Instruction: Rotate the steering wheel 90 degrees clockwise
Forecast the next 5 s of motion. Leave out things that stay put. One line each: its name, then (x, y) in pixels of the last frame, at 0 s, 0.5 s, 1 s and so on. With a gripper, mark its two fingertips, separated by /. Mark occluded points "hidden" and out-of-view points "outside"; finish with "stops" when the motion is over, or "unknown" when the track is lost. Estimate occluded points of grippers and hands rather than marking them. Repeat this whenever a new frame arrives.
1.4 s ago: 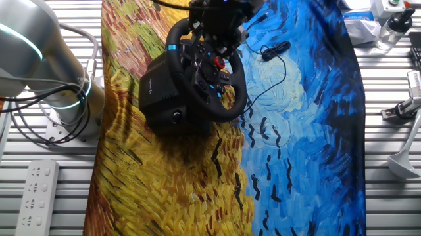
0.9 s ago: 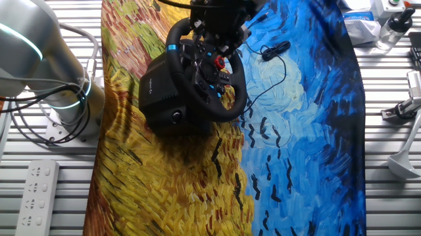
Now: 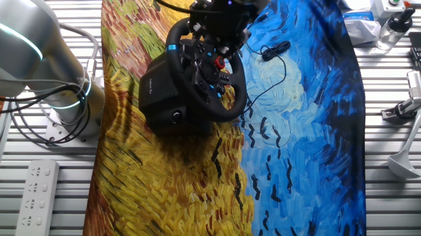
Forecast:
black robot gripper: (193, 43)/(217, 57) (191, 39)/(215, 53) (189, 36)/(214, 50) (186, 32)/(212, 46) (188, 30)/(213, 45) (190, 28)/(214, 43) (187, 20)/(210, 37) (184, 14)/(207, 32) (184, 15)/(206, 33) (184, 15)/(205, 34) (187, 26)/(207, 44)

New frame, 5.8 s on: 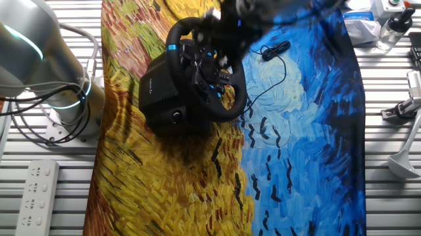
black robot gripper: (193, 52)/(214, 70) (193, 65)/(212, 83) (192, 81)/(210, 98) (193, 78)/(209, 98) (193, 77)/(209, 96) (188, 77)/(212, 95) (189, 84)/(209, 96) (189, 90)/(204, 97) (190, 96)/(201, 99) (191, 100)/(201, 101) (191, 102)/(201, 102)

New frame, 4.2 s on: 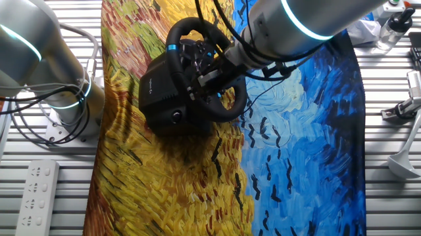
black robot gripper: (191, 98)/(201, 100) (191, 101)/(201, 102) (191, 103)/(201, 103) (192, 104)/(201, 104) (193, 106)/(202, 105) (193, 109)/(202, 107) (193, 111)/(202, 108) (195, 107)/(203, 105) stops

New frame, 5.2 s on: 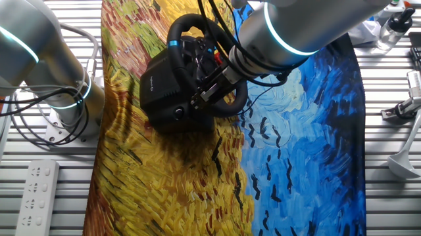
black robot gripper: (195, 108)/(203, 106) (196, 107)/(204, 105) (196, 106)/(204, 105) (196, 105)/(204, 104) (194, 105)/(203, 105) (192, 106)/(201, 107) (190, 101)/(200, 102) (187, 86)/(200, 90) (186, 71)/(200, 76) (188, 57)/(204, 63) (187, 48)/(207, 55)

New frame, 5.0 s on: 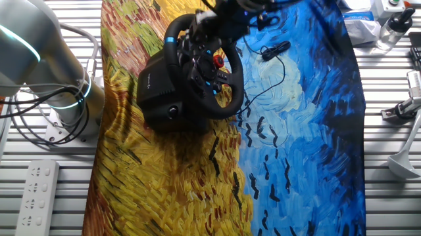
black robot gripper: (187, 48)/(207, 55) (186, 46)/(208, 54) (186, 44)/(210, 53) (186, 46)/(212, 54) (187, 51)/(216, 58) (187, 50)/(217, 58) (187, 49)/(217, 57) (188, 44)/(218, 51) (189, 47)/(217, 55) (189, 50)/(216, 59) (192, 53)/(215, 59)

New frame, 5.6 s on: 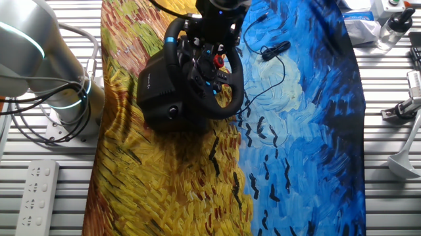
black robot gripper: (193, 53)/(214, 59) (190, 52)/(217, 59) (189, 52)/(217, 59) (190, 54)/(217, 60) (191, 56)/(217, 63) (191, 57)/(217, 63) (191, 46)/(217, 53) (191, 37)/(217, 44) (193, 42)/(219, 49) (194, 47)/(221, 54) (195, 50)/(222, 56)

